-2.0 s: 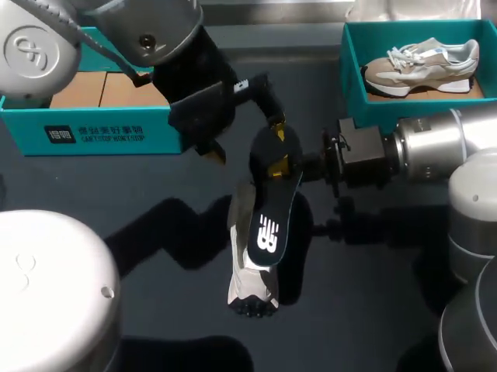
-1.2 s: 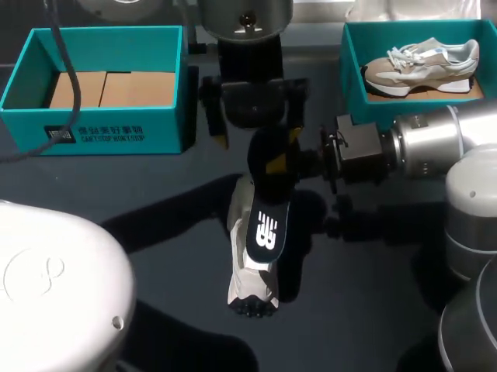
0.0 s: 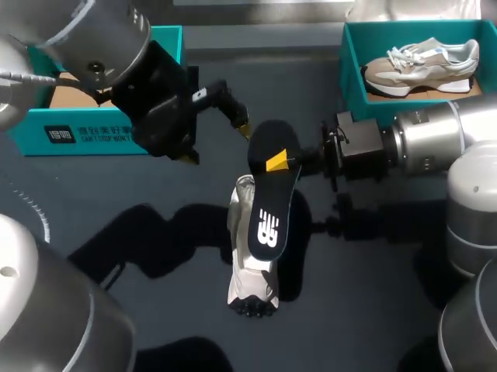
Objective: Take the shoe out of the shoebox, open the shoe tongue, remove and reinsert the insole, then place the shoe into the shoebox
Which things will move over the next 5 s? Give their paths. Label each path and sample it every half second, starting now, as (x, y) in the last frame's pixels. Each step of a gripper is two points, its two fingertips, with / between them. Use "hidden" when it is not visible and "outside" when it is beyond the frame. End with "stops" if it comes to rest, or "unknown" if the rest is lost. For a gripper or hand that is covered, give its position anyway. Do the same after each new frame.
black insole with white logo: (272, 188) (269, 183) (264, 183) (257, 191) (249, 194) (241, 193) (236, 192) (229, 195) (213, 201) (206, 205) (206, 208)
robot's left gripper: (247, 139)/(201, 162) (238, 139)/(201, 167) (226, 134)/(203, 166) (222, 138)/(214, 173) (230, 148)/(229, 166) (241, 146)/(241, 159) (249, 153)/(249, 156) (245, 155)/(245, 158) (229, 162)/(229, 165) (224, 165)/(224, 168) (224, 165)/(224, 168)
robot's right gripper: (267, 172)/(267, 174) (264, 164)/(265, 165) (266, 163)/(266, 165) (257, 172)/(258, 174) (245, 176)/(245, 178) (238, 173)/(238, 175) (233, 172)/(233, 174) (233, 170)/(236, 185) (261, 161)/(269, 177) (282, 161)/(288, 170) (293, 178)/(293, 168)

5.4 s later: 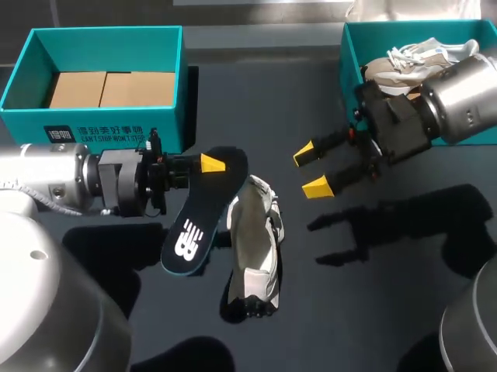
black insole with white logo: (206, 210) (189, 229) (184, 249) (196, 269) (208, 285) (218, 285) (227, 284) (236, 278) (245, 270) (251, 264) (256, 261)
robot's left gripper: (224, 169)/(224, 172) (209, 199)/(209, 202) (204, 210)/(205, 213) (227, 247)/(227, 251) (229, 255)/(229, 259) (234, 258)/(234, 261) (244, 258)/(244, 261) (252, 256)/(252, 260) (256, 252)/(256, 255) (259, 247)/(258, 250) (260, 233)/(260, 249)
robot's right gripper: (304, 194)/(296, 167) (300, 207)/(297, 167) (300, 208)/(298, 165) (299, 246)/(299, 203) (295, 256)/(290, 214) (296, 265)/(291, 222) (291, 263)/(286, 220) stops

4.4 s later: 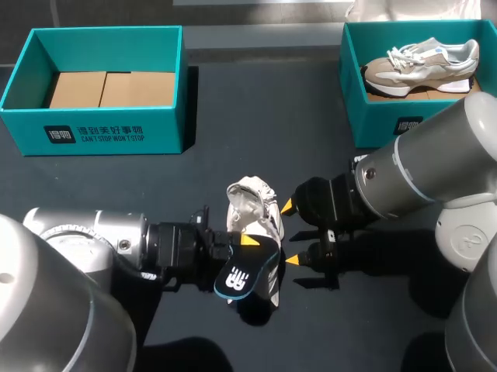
black insole with white logo: (250, 265) (256, 260) (256, 263) (256, 262) (257, 259) (257, 256) (256, 250) (254, 243) (256, 239) (256, 239) (256, 236)
robot's left gripper: (257, 248)/(257, 251) (261, 234)/(260, 249) (261, 238)/(260, 253) (255, 253)/(255, 259) (253, 257)/(252, 261) (258, 243)/(257, 252) (255, 243)/(255, 259) (253, 255)/(253, 258) (257, 246)/(257, 252) (254, 257)/(254, 259) (253, 252)/(253, 254)

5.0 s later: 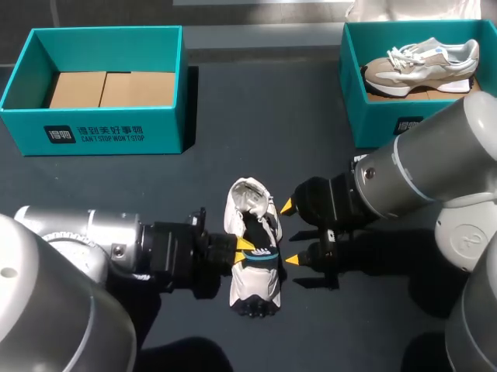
robot's left gripper: (253, 252)/(253, 254) (255, 242)/(253, 259) (257, 264)/(256, 266) (255, 258)/(254, 260) (254, 251)/(252, 267) (255, 262)/(255, 263) (253, 261)/(252, 262) (250, 243)/(246, 270) (246, 248)/(243, 265) (252, 250)/(248, 267) (250, 259)/(249, 261)

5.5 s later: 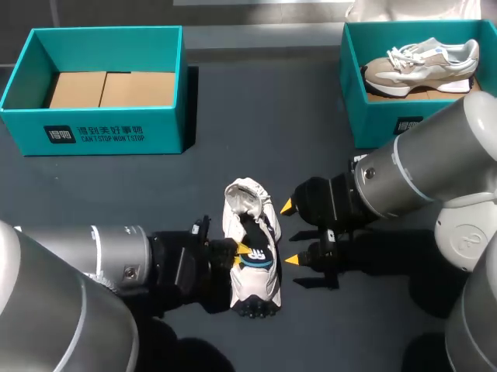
robot's left gripper: (248, 254)/(248, 256) (255, 246)/(252, 256) (250, 262)/(250, 263) (253, 252)/(250, 262) (251, 235)/(243, 263) (239, 215)/(218, 252) (238, 199)/(210, 234) (240, 198)/(210, 232) (239, 208)/(213, 223) (232, 219)/(231, 219) (245, 237)/(244, 237)
robot's right gripper: (290, 262)/(285, 220) (290, 262)/(285, 220) (290, 262)/(285, 220) (290, 262)/(285, 220) (290, 262)/(285, 220) (290, 262)/(285, 220) (320, 253)/(311, 211) (363, 221)/(351, 179) (392, 202)/(378, 159) stops

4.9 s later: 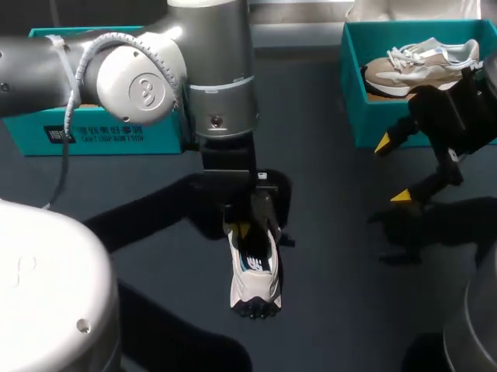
robot's left gripper: (240, 235)/(239, 235) (254, 243)/(253, 243) (252, 261)/(251, 261) (251, 268)/(250, 268) (240, 269)/(239, 269) (249, 277)/(249, 277) (257, 273)/(256, 273) (253, 258)/(253, 258) (253, 278)/(252, 278) (263, 260)/(263, 260) (248, 243)/(247, 243)

